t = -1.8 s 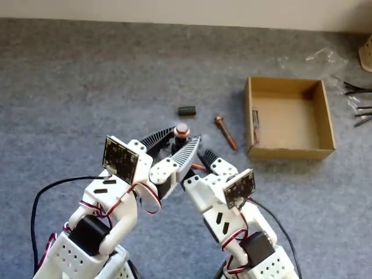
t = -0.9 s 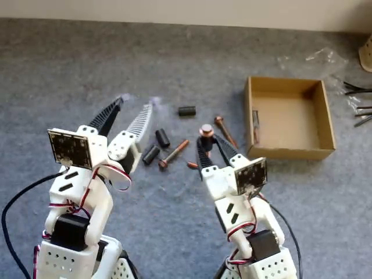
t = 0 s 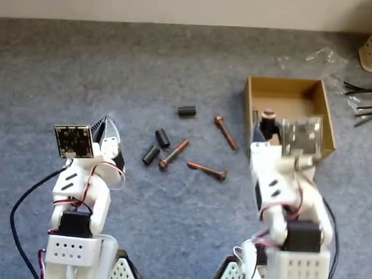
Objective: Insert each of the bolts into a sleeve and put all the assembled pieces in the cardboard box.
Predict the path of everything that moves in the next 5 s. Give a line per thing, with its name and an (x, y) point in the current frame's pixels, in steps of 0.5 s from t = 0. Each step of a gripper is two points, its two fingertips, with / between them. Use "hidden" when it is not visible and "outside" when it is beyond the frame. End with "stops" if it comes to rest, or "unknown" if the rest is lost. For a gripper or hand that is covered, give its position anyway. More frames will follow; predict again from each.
copper bolt: (268, 124) (270, 120) (272, 116) (273, 115) (270, 121) (269, 122) (263, 124) hidden hidden (263, 124) (263, 124)
black sleeve: (267, 127) hidden hidden hidden hidden hidden (263, 117) hidden hidden (263, 117) (263, 117)
clear plastic bag: (314, 65) (315, 65) (317, 65) (319, 63) (319, 63) (325, 62) (357, 52) (365, 51) stops
left gripper: (106, 117)/(109, 117) (107, 119)/(110, 120) (108, 122)/(111, 123) (109, 123)/(111, 123) (110, 122)/(113, 122) (110, 122)/(113, 122) (110, 122)/(113, 122) (110, 122)/(113, 122) (110, 122)/(113, 122) (93, 123)/(96, 123) (75, 124)/(78, 124)
right gripper: (258, 124)/(276, 124) (262, 117)/(277, 117) (266, 109)/(278, 109) (267, 109)/(279, 109) (264, 115)/(276, 115) (261, 113)/(279, 111) (260, 100)/(277, 99) (234, 96)/(251, 94) (224, 112)/(241, 106) (186, 132)/(200, 123) (167, 140)/(181, 131)

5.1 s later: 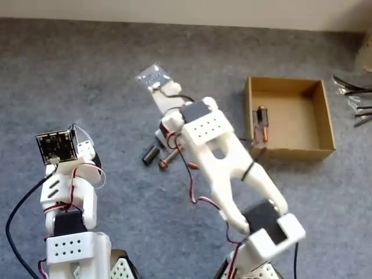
black sleeve: (163, 138) hidden hidden hidden hidden hidden hidden hidden hidden (208, 81) (226, 91)
left gripper: (72, 124)/(75, 124) (61, 127)/(64, 127) (59, 127)/(62, 127) (59, 127)/(62, 127) (59, 127)/(62, 127) (59, 127)/(62, 127) (60, 129)/(63, 129) (62, 129)/(64, 129) (64, 129)/(67, 128) (66, 128)/(69, 128) (73, 127)/(76, 127)
right gripper: (164, 141)/(178, 132) (154, 138)/(168, 129) (154, 140)/(168, 132) (156, 142)/(169, 134) (158, 141)/(169, 136) (158, 141)/(169, 136) (160, 136)/(171, 131) (172, 122)/(184, 117) (186, 107)/(199, 101) (201, 91)/(214, 85) (219, 96)/(234, 89)

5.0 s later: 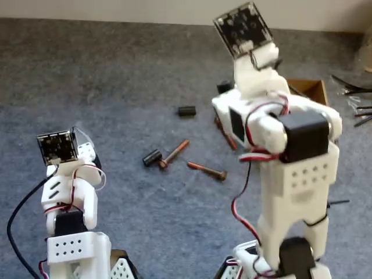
black sleeve: (226, 91) (234, 122) (257, 145) (263, 153) (269, 161) (275, 166) (279, 166) (281, 167) (281, 167) (285, 169) (286, 169)
clear plastic bag: (365, 51) (365, 51) (365, 51) (365, 51) (365, 51) (365, 51) (365, 51) (365, 51) (365, 51) (365, 51) (362, 44)
left gripper: (73, 127)/(76, 127) (100, 130)/(103, 130) (133, 146)/(134, 149) (143, 140)/(145, 144) (153, 133)/(155, 138) (176, 138)/(178, 158) (186, 140)/(186, 167) (201, 151)/(200, 176) (206, 159)/(203, 181) (209, 163)/(207, 180) (211, 168)/(210, 176)
right gripper: (219, 96)/(234, 89) (225, 126)/(242, 119) (247, 147)/(266, 144) (253, 154)/(271, 152) (260, 161)/(277, 160) (265, 164)/(282, 166) (270, 164)/(286, 166) (272, 165)/(289, 167) (272, 165)/(289, 167) (277, 166)/(293, 169) (277, 166)/(294, 169)

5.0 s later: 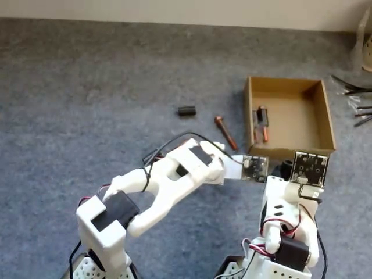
black sleeve: (286, 169) (288, 169) (282, 167) (275, 166) (268, 164) (250, 162) (228, 159) (206, 155) (196, 150) stops
copper bolt: hidden hidden (196, 137) (182, 136) (168, 136) (159, 134) (153, 131) (146, 128) (145, 121) (143, 110) (149, 97)
clear plastic bag: (362, 44) (353, 50) (338, 47) (335, 48) (332, 49) stops
left gripper: (211, 168)/(210, 176) (212, 164)/(212, 171) (196, 127)/(202, 131) (180, 128)/(186, 129) (163, 128)/(170, 127) (154, 126)/(161, 125) (148, 123)/(155, 122) (142, 119)/(149, 119) (141, 112)/(148, 112) (140, 100)/(148, 100) (146, 88)/(155, 90)
right gripper: (277, 166)/(294, 169) (280, 166)/(296, 169) (273, 164)/(289, 167) (266, 164)/(282, 165) (258, 163)/(275, 163) (241, 161)/(257, 159) (219, 158)/(234, 154) (198, 155)/(212, 149) (189, 149)/(203, 144) stops

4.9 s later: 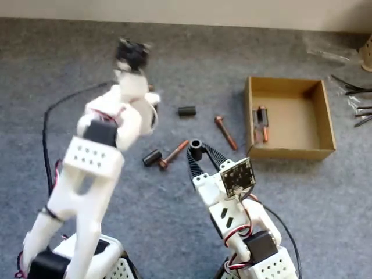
black sleeve: (196, 150) (188, 152) (185, 153) stops
copper bolt: (149, 100) (151, 83) (154, 100) (171, 113) (175, 114) (171, 110) (171, 112) (173, 118) (176, 124) (174, 128) (175, 130)
left gripper: (146, 91)/(154, 93) (146, 76)/(159, 79) (149, 96)/(162, 98) (164, 110)/(176, 113) (167, 109)/(179, 114) (163, 106)/(175, 110) (163, 107)/(175, 111) (164, 112)/(176, 115) (165, 116)/(177, 119) (163, 120)/(175, 123) (164, 122)/(176, 125)
right gripper: (189, 149)/(203, 144) (180, 153)/(195, 145) (177, 154)/(191, 147) stops

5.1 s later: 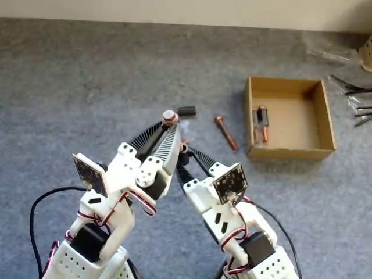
black sleeve: (183, 155) (183, 155) (180, 158) (185, 155) (183, 156) (181, 158) (181, 157) (181, 158) (181, 158) (190, 153) (209, 149)
copper bolt: (175, 130) (175, 130) (175, 131) (176, 132) (176, 132) (176, 133) (177, 136) (178, 144) (181, 158) (191, 152) (209, 148)
left gripper: (164, 123)/(176, 125) (164, 123)/(176, 125) (164, 123)/(176, 125) (166, 124)/(177, 127) (166, 125)/(178, 127) (166, 126)/(178, 128) (168, 128)/(180, 130) (170, 134)/(184, 137) (170, 134)/(197, 143) (170, 133)/(197, 144) (137, 118)/(141, 119)
right gripper: (175, 156)/(189, 148) (174, 156)/(188, 148) (173, 160)/(186, 151) (177, 156)/(191, 148) (175, 157)/(189, 149) (173, 159)/(187, 150) (174, 159)/(188, 150) (173, 159)/(187, 151) (174, 159)/(187, 151) (183, 153)/(196, 146) (201, 146)/(215, 142)

